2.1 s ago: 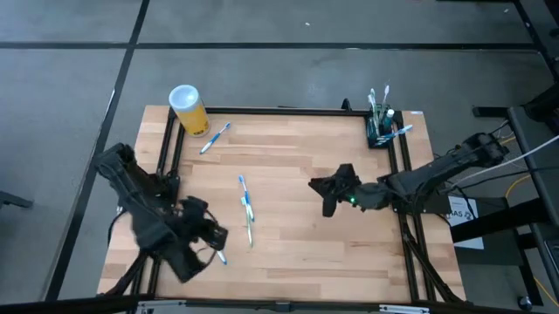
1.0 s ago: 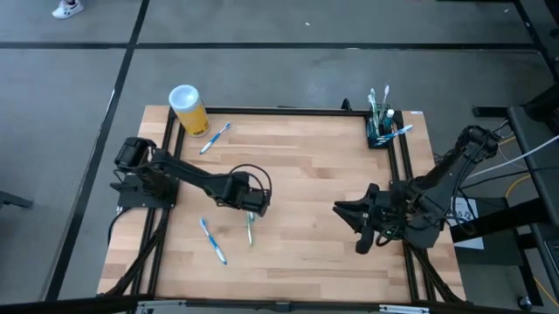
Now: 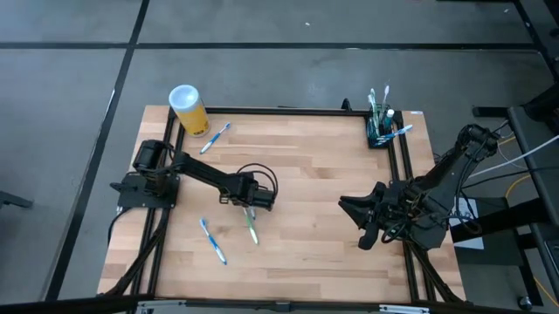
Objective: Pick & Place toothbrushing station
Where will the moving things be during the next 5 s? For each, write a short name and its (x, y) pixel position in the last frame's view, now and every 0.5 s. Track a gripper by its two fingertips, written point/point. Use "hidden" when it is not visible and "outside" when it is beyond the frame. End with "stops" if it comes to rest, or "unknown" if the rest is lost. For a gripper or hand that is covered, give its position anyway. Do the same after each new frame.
blue and white toothbrush: (248, 197) (259, 191) (284, 188) (300, 187) (302, 190) (303, 193) (304, 194) (306, 183) (313, 158) (332, 126) (371, 119)
green and white toothbrush: (249, 222) (228, 224) (228, 224) (228, 224) (228, 224) (228, 224) (228, 224) (228, 224) hidden (228, 224) (228, 224)
robot's left gripper: (247, 197)/(253, 197) (265, 201)/(265, 201) (294, 191)/(294, 191) (301, 194)/(301, 195) (303, 196)/(303, 197) (303, 200)/(303, 200) (303, 200)/(303, 201) (303, 198)/(303, 200) (287, 223)/(289, 229) (241, 210)/(245, 215) (242, 214)/(245, 218)
robot's right gripper: (340, 202)/(341, 198) (339, 200)/(341, 196) (328, 195)/(329, 191) (320, 187)/(320, 182) (311, 184)/(312, 175) (305, 180)/(306, 172) (304, 176)/(304, 175) (306, 169)/(306, 168) (318, 141)/(318, 140) (326, 115)/(327, 115) (375, 107)/(376, 106)

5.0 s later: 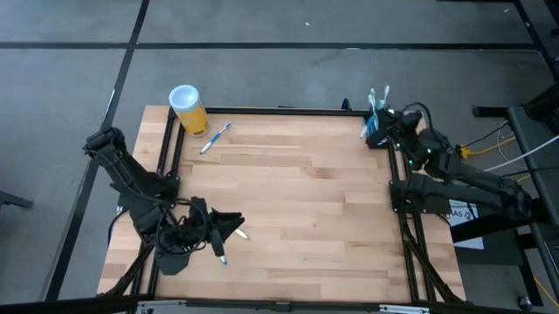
blue and white toothbrush: (371, 119) (390, 121) (393, 125) (388, 130) (388, 132) hidden (389, 134) stops
robot's left gripper: (242, 214)/(245, 218) (244, 214)/(247, 217) (246, 217)/(248, 220) (242, 221)/(244, 224) (233, 224)/(234, 228) (236, 229)/(238, 232) (224, 226)/(229, 227) (227, 224)/(232, 224) (230, 229)/(237, 228) (238, 228)/(244, 226) (234, 228)/(241, 227)
robot's right gripper: (375, 107)/(376, 106) (399, 110)/(400, 110) (405, 109)/(406, 109) (401, 106)/(402, 106) (391, 114)/(399, 114) (338, 155)/(339, 152) (331, 181)/(331, 178) (333, 189)/(333, 184) (337, 195)/(336, 190) (340, 201)/(339, 196) (341, 205)/(340, 200)

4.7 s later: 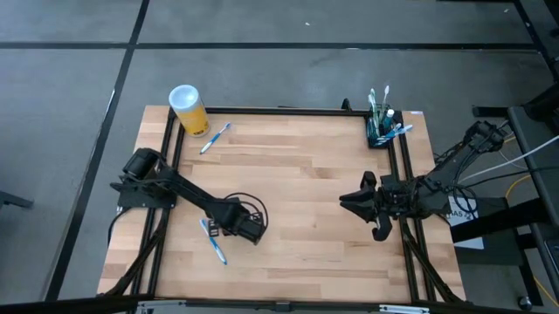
green and white toothbrush: hidden hidden (230, 225) (234, 212) (238, 200) hidden hidden (237, 201) (248, 197) (278, 187) (294, 182)
robot's left gripper: (238, 227)/(244, 226) (234, 229)/(241, 228) (241, 228)/(247, 227) (259, 183)/(265, 182) (252, 179)/(256, 183) (243, 206)/(240, 212) (244, 200)/(242, 206) (238, 198)/(236, 203) (240, 205)/(240, 205) (280, 200)/(280, 201) (296, 178)/(296, 178)
robot's right gripper: (341, 204)/(340, 199) (341, 207)/(340, 202) (345, 213)/(344, 208) (346, 213)/(344, 208) (346, 211)/(345, 206) (347, 192)/(347, 188) (341, 193)/(341, 189) (340, 194)/(340, 191) (342, 191)/(342, 187) (334, 202)/(335, 197) (329, 199)/(330, 193)

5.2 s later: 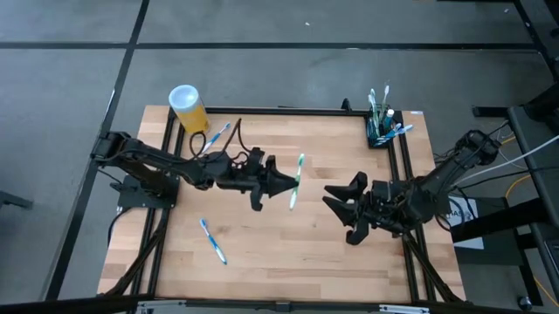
green and white toothbrush: (297, 181) (312, 203) (318, 203) (326, 174) (340, 143) (355, 114) (369, 108) (383, 102) (384, 100) (381, 101) (379, 98)
robot's left gripper: (299, 182)/(299, 182) (313, 203)/(313, 203) (320, 205)/(320, 206) (312, 219)/(312, 223) (284, 229)/(285, 237) (262, 219)/(265, 226) (264, 211)/(267, 217) (263, 214)/(266, 219) (259, 221)/(262, 226) (244, 230)/(247, 236) (238, 231)/(240, 236)
robot's right gripper: (324, 197)/(325, 187) (317, 191)/(318, 181) (317, 189)/(317, 188) (325, 165)/(326, 164) (321, 132)/(322, 131) (350, 101)/(350, 100) (374, 94)/(375, 94) (391, 84)/(392, 84) (392, 84)/(393, 84) (386, 87)/(387, 87) (383, 80)/(384, 81)

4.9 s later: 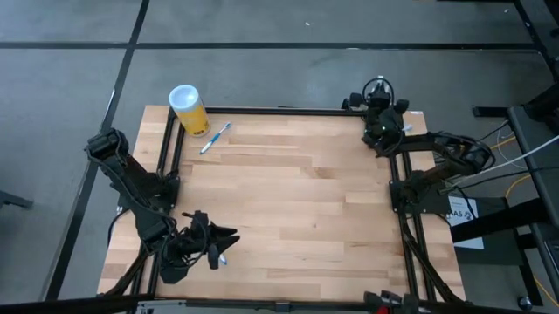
green and white toothbrush: (378, 99) (380, 97) (379, 101) (380, 105) (379, 105) (377, 107) (374, 114) (375, 116) stops
robot's left gripper: (238, 230)/(240, 236) (238, 230)/(240, 235) (236, 232)/(239, 237) (233, 235)/(235, 241) (232, 237)/(234, 242) (232, 236)/(234, 242) (231, 238)/(233, 243) (230, 239)/(231, 243) (230, 240)/(231, 244) (228, 240)/(230, 244) (203, 254)/(206, 256)
robot's right gripper: (381, 82)/(382, 82) (385, 79)/(386, 79) (384, 84)/(385, 84) (382, 90)/(383, 90) (381, 87)/(383, 88) (381, 89)/(383, 89) (376, 97)/(380, 98) (378, 98)/(383, 99) (369, 104)/(374, 104) (336, 121)/(341, 120) (310, 204)/(311, 202)

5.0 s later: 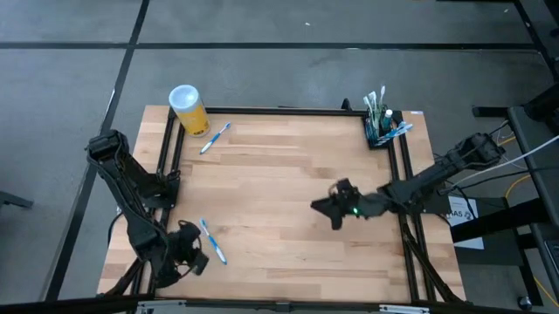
blue and white toothbrush: (213, 242) (213, 242) (214, 241) (215, 241) (232, 236) (261, 228) (290, 221) (295, 218) (295, 220) (296, 217) (296, 195)
robot's left gripper: (203, 254)/(206, 256) (215, 245)/(220, 246) (215, 252)/(221, 252) (217, 251)/(225, 251) (222, 251)/(223, 251) (261, 246)/(261, 247) (289, 237)/(289, 238) stops
robot's right gripper: (310, 204)/(311, 202) (321, 217)/(321, 214) (330, 235)/(328, 230) (337, 236)/(335, 232) (337, 233)/(336, 229) (330, 220)/(329, 216) (311, 209)/(309, 202) (299, 210)/(298, 202) (297, 202)/(297, 195) (298, 197)/(298, 196) (299, 182)/(299, 182)

